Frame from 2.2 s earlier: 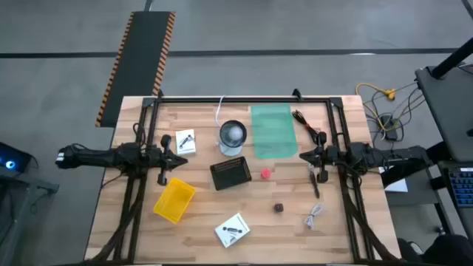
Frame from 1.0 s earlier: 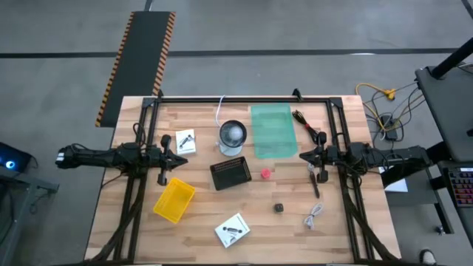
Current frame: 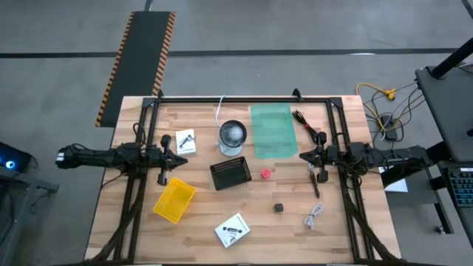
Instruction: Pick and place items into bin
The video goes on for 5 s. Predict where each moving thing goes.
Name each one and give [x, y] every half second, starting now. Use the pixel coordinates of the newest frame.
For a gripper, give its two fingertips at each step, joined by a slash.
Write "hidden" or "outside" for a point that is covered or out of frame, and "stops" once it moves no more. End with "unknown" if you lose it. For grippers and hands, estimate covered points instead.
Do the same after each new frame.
robot's right gripper: [298, 156]/[298, 156] [298, 156]/[298, 156] [298, 156]/[298, 156] [298, 156]/[298, 156] [298, 156]/[298, 156] [298, 156]/[298, 156] [298, 156]/[298, 156] [298, 156]/[298, 156] [298, 156]/[298, 156] [298, 156]/[298, 156] [306, 147]/[306, 147]

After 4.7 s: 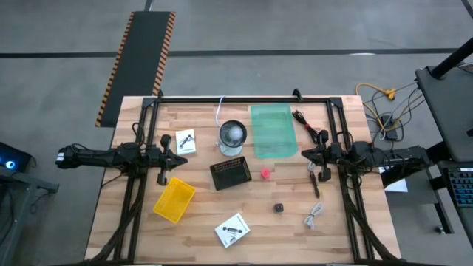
robot's left gripper: [187, 160]/[187, 160] [182, 148]/[182, 148] [183, 137]/[186, 147] stops
robot's right gripper: [301, 153]/[301, 153] [307, 141]/[307, 141] [309, 133]/[312, 127] [310, 129]/[314, 120] [307, 112]/[315, 105] [309, 118]/[317, 112] [304, 130]/[311, 125] [311, 140]/[319, 137] [312, 139]/[319, 136] [313, 144]/[321, 141] [304, 136]/[310, 132]

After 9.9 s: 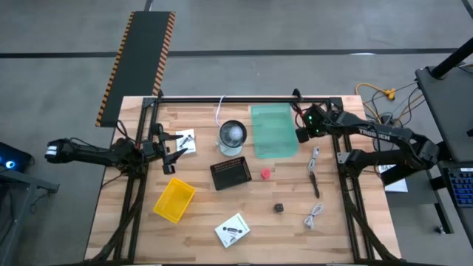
black cable with red tie: [304, 117] [296, 103] [282, 106] [271, 110] [269, 122] [272, 130] [272, 134] [273, 138] stops
robot's right gripper: [309, 131]/[310, 131] [302, 120]/[302, 120] [287, 119]/[288, 118] [283, 125]/[283, 125] [282, 136]/[282, 135] [289, 142]/[289, 141] [290, 144]/[291, 143] [289, 145]/[291, 142] [288, 141]/[291, 138] [290, 136]/[293, 135] [299, 141]/[302, 140]

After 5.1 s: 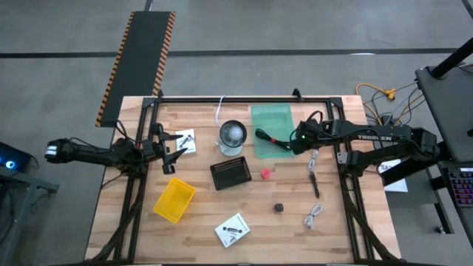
coiled white cable: [313, 159] [313, 159] [313, 159] [314, 159] [315, 157] hidden [282, 126] [274, 131] [269, 134] stops
robot's right gripper: [304, 144]/[307, 143] [308, 154]/[314, 152] [311, 159]/[319, 158] [312, 160]/[317, 159] [315, 157]/[315, 157] [313, 141]/[314, 141] [279, 128]/[280, 128] [273, 129]/[275, 128] [272, 134]/[277, 129] [296, 165]/[303, 161] [311, 184]/[318, 181]

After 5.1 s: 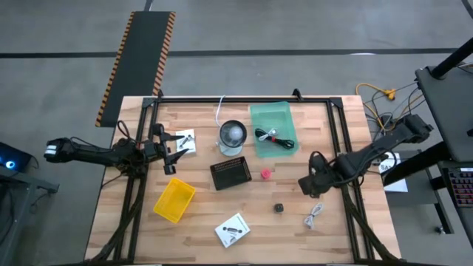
small black cable bundle: [314, 184] [314, 184] [314, 184] hidden hidden hidden [302, 181] [290, 166] [283, 142] [282, 123] [278, 128]
robot's right gripper: [312, 184]/[319, 181] [313, 182]/[321, 180] [313, 186]/[320, 183] [312, 189]/[319, 186] [315, 189]/[319, 188] [314, 191]/[314, 191] [304, 187]/[305, 187] [289, 167]/[289, 166] [278, 138]/[278, 137] [280, 126]/[281, 125] [266, 140]/[271, 135]

